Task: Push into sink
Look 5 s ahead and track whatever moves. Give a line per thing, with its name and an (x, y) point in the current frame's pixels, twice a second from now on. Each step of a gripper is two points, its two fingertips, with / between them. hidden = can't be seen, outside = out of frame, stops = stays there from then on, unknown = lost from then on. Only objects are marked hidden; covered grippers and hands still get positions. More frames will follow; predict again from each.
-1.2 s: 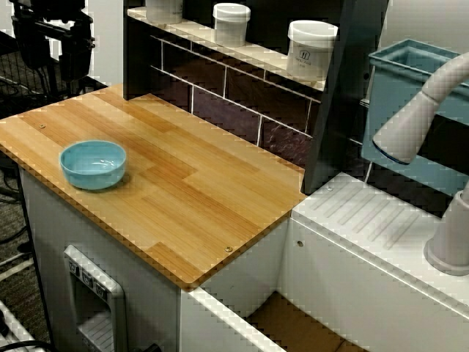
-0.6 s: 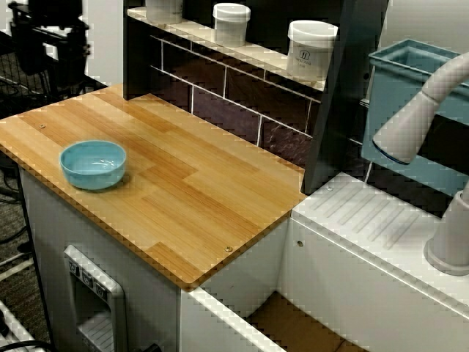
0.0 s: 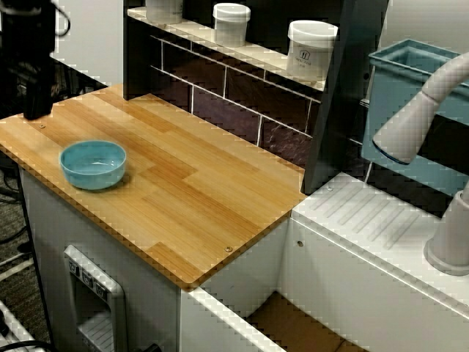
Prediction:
light blue bowl: (93, 165) (93, 165) (93, 165) (93, 165) (103, 168) (115, 172) (126, 180) (138, 187) (147, 193) (154, 197) (178, 214)
black robot gripper: (6, 102)/(34, 118) (2, 125)/(32, 143) (4, 132)/(34, 150) (10, 135)/(41, 152) (31, 140)/(61, 157) (52, 145)/(82, 161) (65, 147)/(95, 164) (77, 148)/(108, 166) (95, 156)/(125, 175) (121, 171)/(151, 194) (156, 194)/(187, 221)

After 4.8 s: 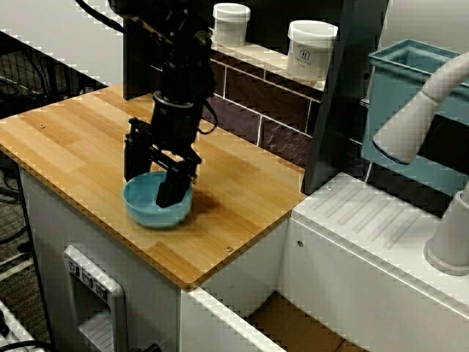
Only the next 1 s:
light blue bowl: (158, 199) (209, 236) (278, 345)
black robot gripper: (136, 180)/(166, 205) (185, 216)/(217, 246) (234, 239)/(267, 267)

